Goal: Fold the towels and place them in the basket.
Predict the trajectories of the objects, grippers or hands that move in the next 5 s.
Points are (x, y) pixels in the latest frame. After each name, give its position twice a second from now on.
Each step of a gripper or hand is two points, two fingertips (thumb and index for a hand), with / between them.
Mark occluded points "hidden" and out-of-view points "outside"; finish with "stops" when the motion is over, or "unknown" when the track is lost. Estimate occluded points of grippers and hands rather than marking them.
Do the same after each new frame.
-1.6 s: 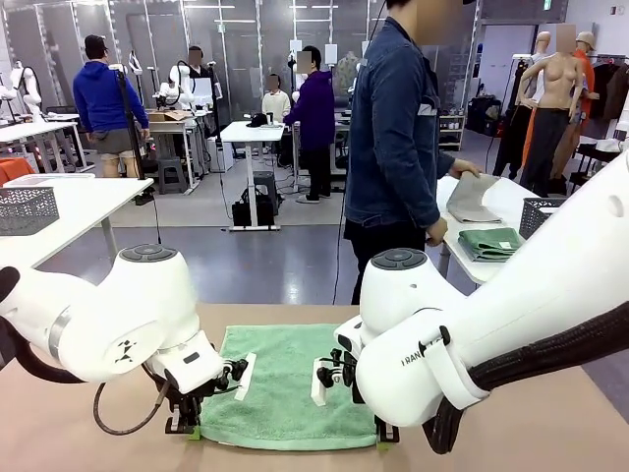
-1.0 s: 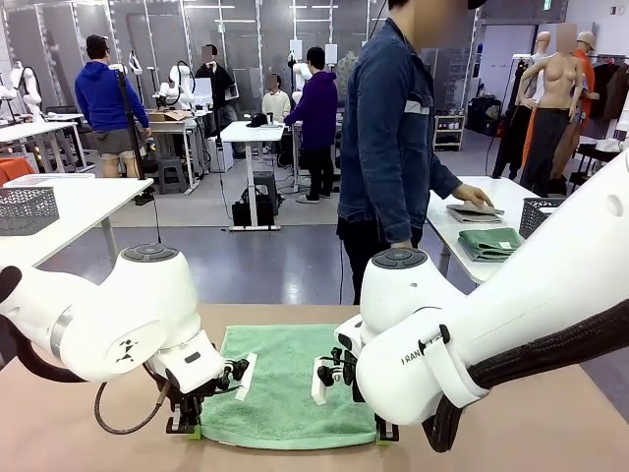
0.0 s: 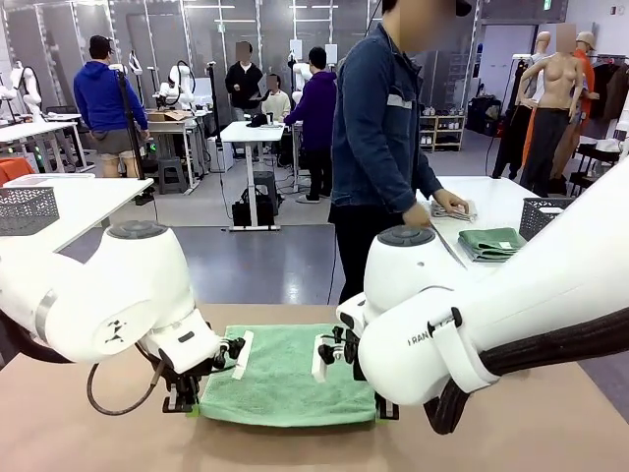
light green towel: (292, 377) (291, 372) (290, 369) (289, 369) (290, 363) (291, 355) (292, 350) stops
grey towel: (454, 209) (469, 211) (492, 225) hidden (501, 239) stops
dark grey plastic basket: (576, 231) (576, 231) (576, 231) hidden (576, 231) (576, 231) (576, 231) (576, 231) (565, 225) (555, 219) (532, 211)
hand on the left: (429, 222)/(425, 228) (472, 211)/(471, 219) (513, 222)/(511, 230) outside outside outside outside (419, 265)/(410, 274) (453, 261)/(447, 271) (487, 256)/(483, 268) (507, 252)/(503, 265)
robot's left gripper: (194, 415)/(195, 411) (190, 399)/(191, 395) (190, 400)/(191, 396) (199, 373)/(200, 370) (212, 342)/(213, 339) (215, 324)/(216, 321) (223, 319)/(223, 317) (226, 317)/(227, 315) (226, 321)/(227, 312) (221, 319)/(224, 298) (200, 311)/(211, 290)
robot's right gripper: (381, 420)/(381, 423) (381, 401)/(381, 404) (381, 402)/(381, 405) (365, 373)/(365, 375) (356, 348)/(356, 350) (361, 328)/(361, 330) (362, 322)/(362, 324) (367, 321)/(366, 323) (367, 316)/(366, 324) (369, 297)/(364, 320) (389, 292)/(380, 316)

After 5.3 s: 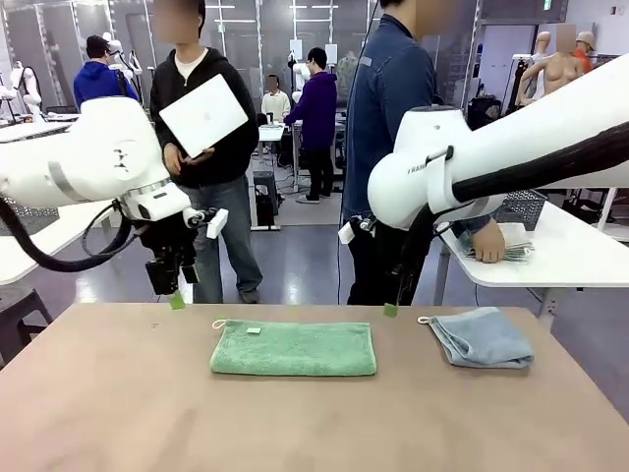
grey towel: (498, 236) (508, 211) hidden hidden hidden hidden hidden hidden hidden hidden hidden
stack of dark green towels: (497, 247) (506, 222) hidden hidden hidden hidden hidden hidden hidden hidden hidden
hand on the left: (504, 250)/(499, 262) (521, 214)/(515, 228) outside outside outside outside outside outside outside outside outside
robot's left gripper: (180, 307)/(195, 284) (172, 314)/(190, 290) (178, 317)/(196, 293) (176, 299)/(194, 277) (166, 288)/(182, 267) stops
robot's right gripper: (405, 290)/(390, 314) (416, 320)/(382, 322) (391, 307)/(356, 288) (393, 311)/(358, 290) (392, 310)/(357, 289) (392, 310)/(357, 289) (392, 310)/(357, 289) (383, 320)/(344, 306) (384, 347)/(343, 338) stops

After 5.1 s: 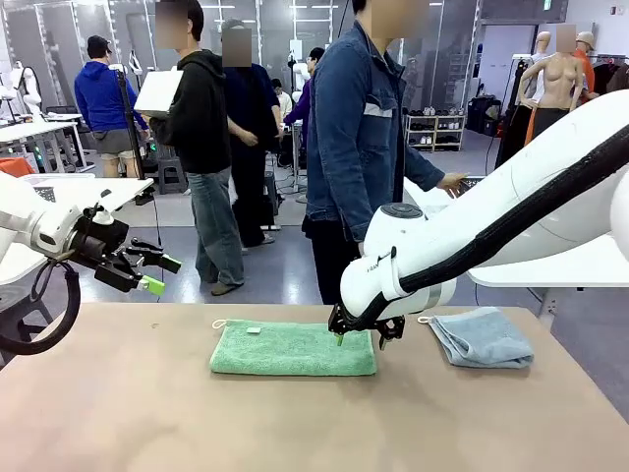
light green towel: (294, 348) (294, 348) (294, 348) (294, 348) (294, 348) (294, 349) (307, 348) (330, 345) (336, 344) (332, 342) (312, 344)
hand on the left: outside (349, 266)/(340, 277) (314, 275)/(309, 284) (315, 266)/(310, 275) (311, 257)/(307, 266) (308, 254)/(304, 263) (293, 257)/(289, 265) (268, 265)/(264, 274) (248, 276)/(244, 285) stops
hand on the right: (455, 192)/(469, 177) outside outside outside outside outside outside (374, 262)/(377, 269) (356, 267)/(359, 274) (353, 268)/(357, 275) (363, 272)/(366, 279)
robot's right gripper: (381, 348)/(341, 343) (381, 351)/(342, 346) (380, 356)/(345, 351) (377, 356)/(346, 352) (369, 356)/(355, 354) (362, 354)/(360, 354) (369, 351)/(367, 351) (395, 347)/(394, 346) (402, 344)/(400, 344) (394, 317)/(392, 317) (345, 304)/(343, 304)

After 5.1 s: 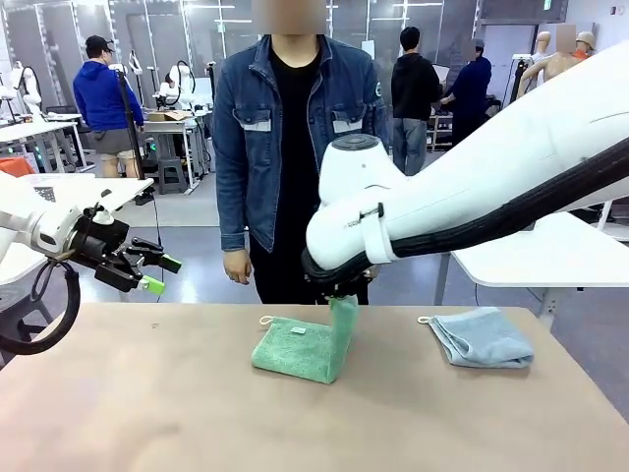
light green towel: (308, 344) (300, 345) (297, 348) stops
hand on the left: (250, 274)/(247, 284) (261, 278)/(257, 287) outside outside outside (317, 283)/(313, 293) (310, 280)/(305, 290) (300, 278)/(295, 287) (286, 277)/(282, 286) (275, 276)/(271, 285) (264, 273)/(260, 282)
hand on the right: (366, 272)/(369, 280) (374, 279)/(376, 286) (392, 284)/(394, 292) (410, 289)/(412, 298) (418, 290)/(419, 299) (422, 291)/(423, 299) (419, 292)/(421, 300) (410, 292)/(412, 300) (396, 290)/(399, 298) outside outside
robot's right gripper: (335, 306)/(333, 306) (293, 321)/(291, 321) (279, 328)/(277, 328) (284, 326)/(266, 320) (300, 327)/(277, 319) (354, 340)/(329, 331) (354, 344)/(330, 333) (354, 344)/(330, 333) (354, 344)/(330, 333) (351, 347)/(327, 333) (341, 359)/(319, 343)

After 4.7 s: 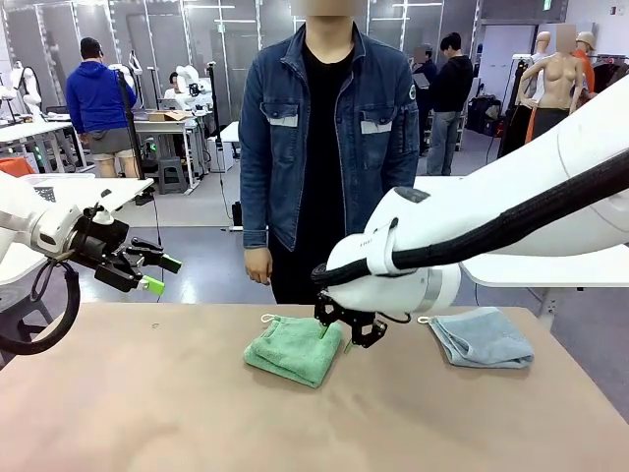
light green towel: (295, 351) (295, 351) (295, 351) (295, 351) (294, 351) (293, 350) (292, 348) (327, 333) (386, 309) (433, 300) (451, 302)
hand on the left: (270, 275)/(266, 284) (259, 271)/(255, 280) (255, 270)/(252, 279) (255, 270)/(252, 279) (255, 270)/(252, 279) (256, 271)/(253, 280) (256, 273)/(253, 282) (261, 274)/(257, 284) (268, 276)/(264, 286) (286, 280)/(282, 290) (298, 283)/(294, 293)
hand on the right: outside outside outside outside outside outside outside outside (374, 283)/(378, 289) (389, 287)/(393, 295) (400, 288)/(402, 296)
robot's right gripper: (345, 351)/(323, 336) (341, 360)/(320, 344) (334, 357)/(314, 342) (334, 361)/(318, 350) (326, 356)/(324, 354) (325, 354)/(323, 353) (325, 355)/(323, 354) (350, 316)/(348, 315) (404, 286)/(401, 286) (448, 278)/(446, 278) (470, 276)/(468, 275)

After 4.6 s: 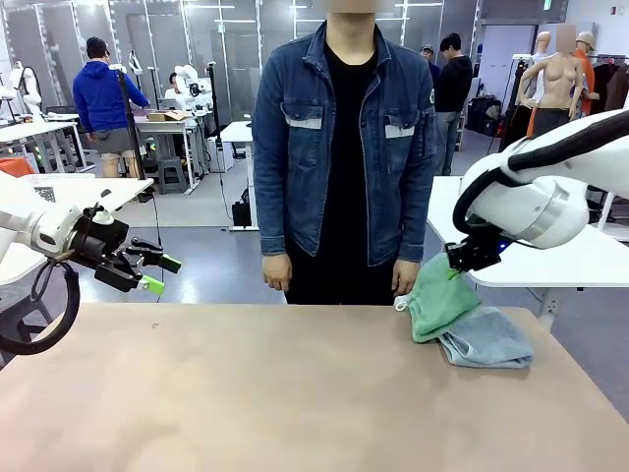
light green towel: (441, 299) (453, 303) (466, 306) (478, 310) (479, 315) (480, 317) (480, 317) (480, 317) (480, 317) (480, 317) (479, 293)
light blue towel: (482, 338) (482, 338) (482, 338) (482, 338) (482, 338) (482, 338) (482, 338) (482, 338) (482, 338) (482, 338) (485, 311)
hand on the left: (290, 281)/(286, 291) (299, 284)/(296, 293) (309, 286)/(305, 295) (318, 288)/(314, 297) (313, 287)/(310, 296) (311, 286)/(308, 295) (311, 285)/(308, 294) (314, 283)/(310, 293) (320, 282)/(317, 291) (323, 280)/(319, 290) (314, 282)/(310, 292)
hand on the right: (393, 288)/(396, 296) (401, 288)/(404, 296) (410, 288)/(412, 297) (418, 288)/(420, 297) (414, 287)/(416, 295) (413, 287)/(415, 295) (414, 289)/(415, 297) (414, 290)/(415, 298) (418, 289)/(419, 296) (452, 294)/(465, 302) (487, 280)/(513, 287)
robot's right gripper: (453, 277)/(451, 276) (473, 278)/(471, 278) (491, 293)/(489, 293) (513, 299)/(499, 299) (527, 297)/(503, 297) (557, 244)/(533, 245) outside/(599, 168) (627, 176)/(592, 172) outside/(597, 168) stops

